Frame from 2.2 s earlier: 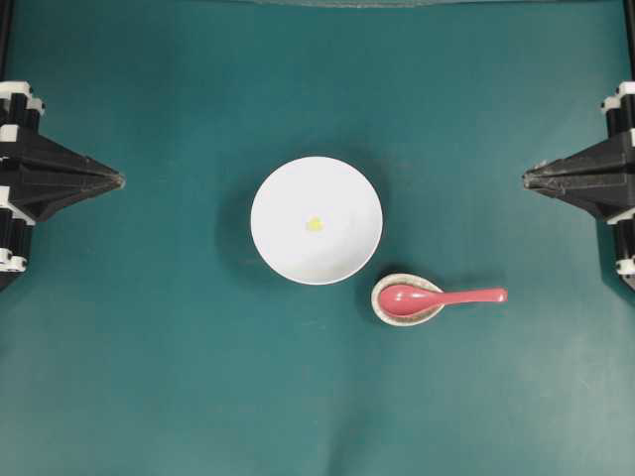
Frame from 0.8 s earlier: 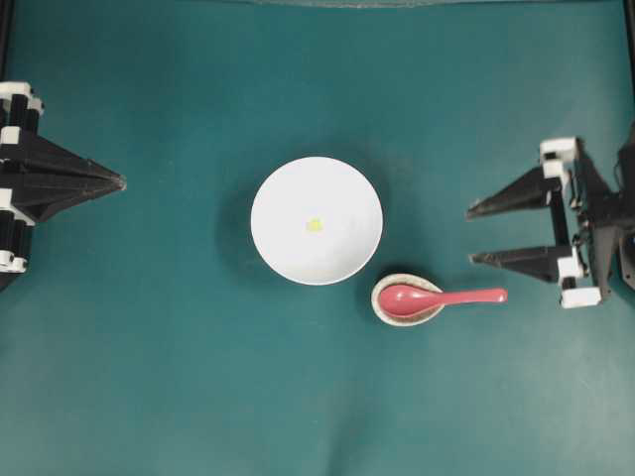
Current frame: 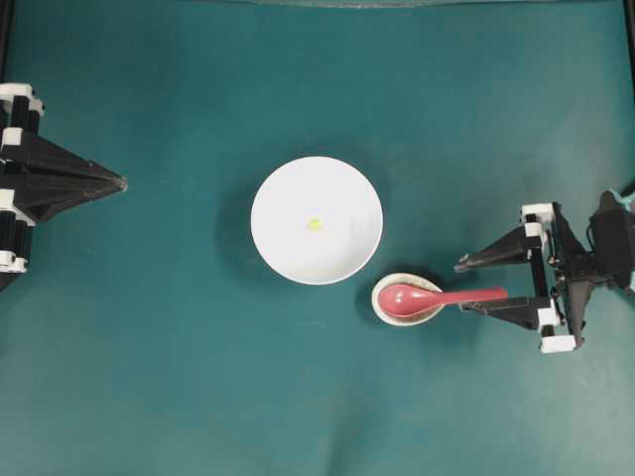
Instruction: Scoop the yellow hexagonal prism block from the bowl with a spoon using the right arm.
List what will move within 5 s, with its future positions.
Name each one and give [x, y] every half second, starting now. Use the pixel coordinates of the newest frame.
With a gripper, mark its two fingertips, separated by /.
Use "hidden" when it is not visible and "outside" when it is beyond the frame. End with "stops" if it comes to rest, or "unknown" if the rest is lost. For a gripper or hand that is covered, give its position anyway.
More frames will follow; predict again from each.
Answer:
red spoon: [437, 298] [437, 298] [437, 298] [437, 298] [437, 298] [437, 298] [437, 298] [437, 298] [435, 298] [437, 288] [428, 270]
robot's right gripper: [474, 318]/[465, 255] [468, 320]/[463, 261] [465, 331]/[459, 273] [464, 330]/[459, 274] [463, 324]/[459, 278] [461, 320]/[458, 274] [461, 320]/[458, 275] [460, 319]/[457, 277] [459, 315]/[457, 281] [463, 305]/[461, 270] [461, 291]/[459, 255]

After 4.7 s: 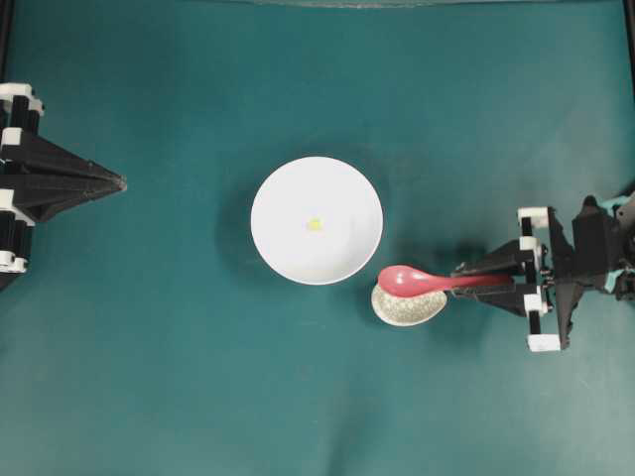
red spoon: [439, 282] [421, 262] [403, 242] [384, 230] [366, 222] [359, 219] [358, 218] [353, 216] [345, 213] [340, 215] [334, 218]
yellow hexagonal block: [315, 224] [315, 224] [315, 224] [315, 224] [315, 224] [313, 224] [309, 224] [303, 223] [294, 222] [289, 224] [283, 222]
robot's right gripper: [464, 300]/[462, 265] [452, 283]/[451, 247] [427, 257]/[428, 221] [412, 239]/[412, 203] [383, 231]/[384, 197] [378, 227]/[379, 193] [375, 228]/[376, 195] [364, 226]/[367, 193] [354, 221]/[357, 188] [350, 223]/[353, 191] [348, 228]/[351, 196]

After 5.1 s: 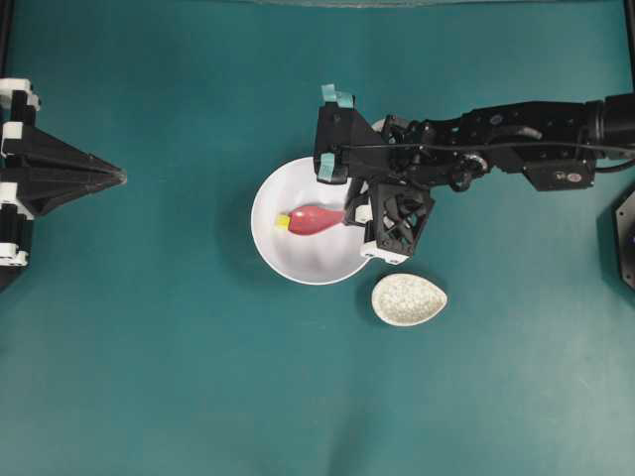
red spoon: [333, 218] [326, 218] [323, 217] [320, 216] [318, 217] [317, 218] [316, 219] [315, 219] [317, 217] [321, 213] [328, 202]
yellow hexagonal block: [283, 222] [277, 220] [273, 218] [269, 216] [284, 216] [302, 218] [297, 218] [289, 218] [290, 217] [293, 215] [298, 204]
robot's right gripper: [347, 228]/[350, 196] [342, 230]/[345, 198] [341, 231]/[344, 199] [337, 230]/[341, 198] [337, 231]/[341, 198] [338, 233]/[341, 201] [335, 233]/[339, 201] [335, 233]/[339, 201] [338, 233]/[341, 200] [341, 226]/[343, 192] [349, 216]/[351, 180]

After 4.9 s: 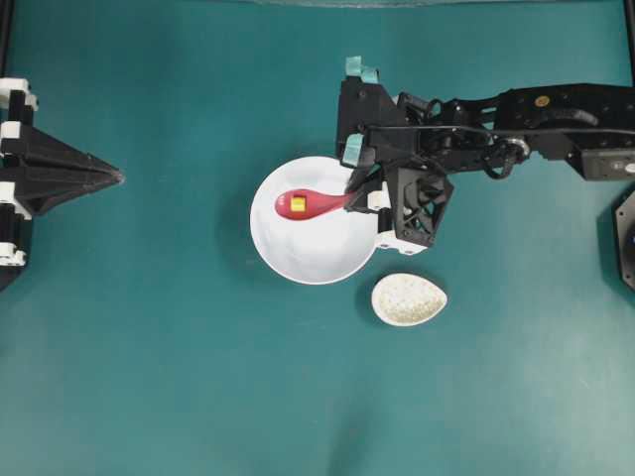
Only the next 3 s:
red spoon: [327, 202] [328, 198] [325, 195] [325, 187] [330, 184] [335, 181] [339, 178]
yellow hexagonal block: [298, 204] [297, 200] [294, 197] [294, 190] [298, 187] [303, 183] [307, 180]
robot's right gripper: [349, 216]/[351, 181] [349, 210]/[350, 174] [346, 209]/[347, 172] [349, 201]/[350, 164] [365, 195]/[365, 155] stops

